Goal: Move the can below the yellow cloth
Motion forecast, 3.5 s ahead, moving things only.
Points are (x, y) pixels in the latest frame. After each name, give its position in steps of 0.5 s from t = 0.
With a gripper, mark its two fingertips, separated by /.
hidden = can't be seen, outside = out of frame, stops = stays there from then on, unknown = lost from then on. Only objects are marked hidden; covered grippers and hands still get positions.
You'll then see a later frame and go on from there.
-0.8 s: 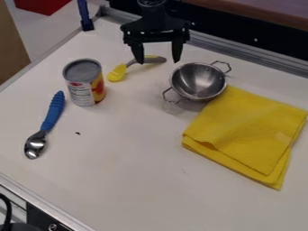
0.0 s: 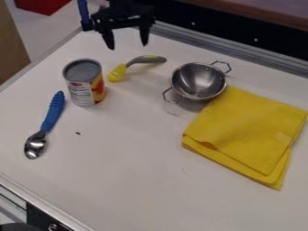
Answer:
labeled tin can: (85, 82) (85, 82) (85, 82) (85, 86) (92, 100) (110, 128) (132, 154) (161, 168)
black robot gripper: (112, 49)/(145, 45) (90, 44)/(122, 39) (65, 64)/(96, 57) (63, 75)/(95, 65) (68, 90)/(100, 79) (84, 121)/(118, 107) (104, 148)/(140, 132) (131, 162)/(165, 143)

